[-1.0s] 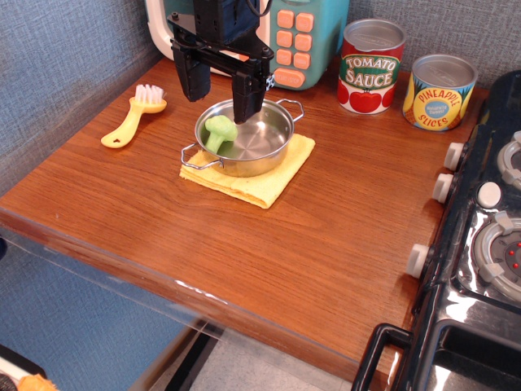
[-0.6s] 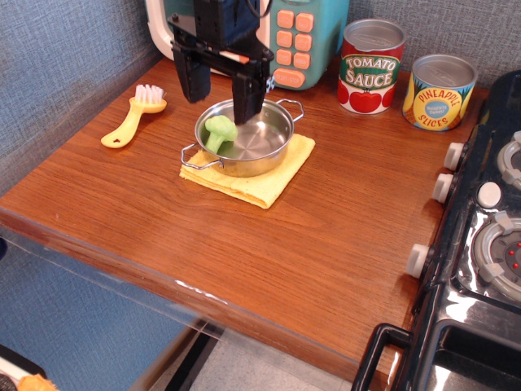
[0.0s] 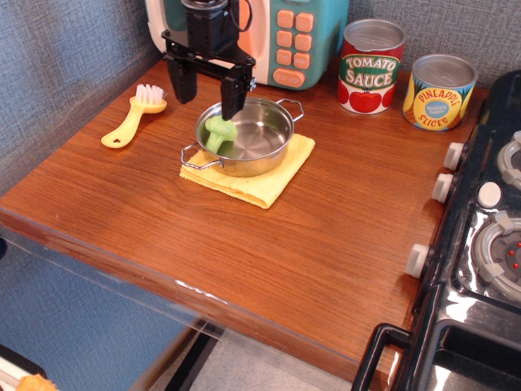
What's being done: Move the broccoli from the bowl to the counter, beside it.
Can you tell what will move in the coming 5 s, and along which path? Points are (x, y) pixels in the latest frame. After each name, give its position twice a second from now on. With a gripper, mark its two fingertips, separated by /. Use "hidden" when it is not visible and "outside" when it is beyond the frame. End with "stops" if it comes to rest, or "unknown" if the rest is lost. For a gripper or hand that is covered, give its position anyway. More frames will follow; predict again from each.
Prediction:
green toy broccoli: (219, 132) (219, 132) (219, 132) (220, 134) (227, 136) (236, 130) (247, 119) (258, 108) (343, 103) (361, 150) (353, 159)
black robot gripper: (186, 101)/(230, 118) (208, 107)/(250, 127) (214, 103)/(256, 125) (212, 120)/(253, 141) (211, 127)/(253, 147) (219, 124)/(258, 143) (231, 114)/(267, 130) (244, 105)/(276, 118) (328, 99)/(361, 114) (344, 147)/(378, 163) (316, 146)/(356, 165)

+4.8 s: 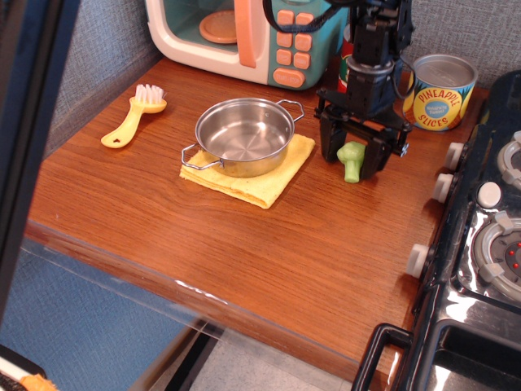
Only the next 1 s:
black robot gripper: (331, 160)/(367, 178) (295, 126)/(340, 146) (259, 93)/(314, 115)

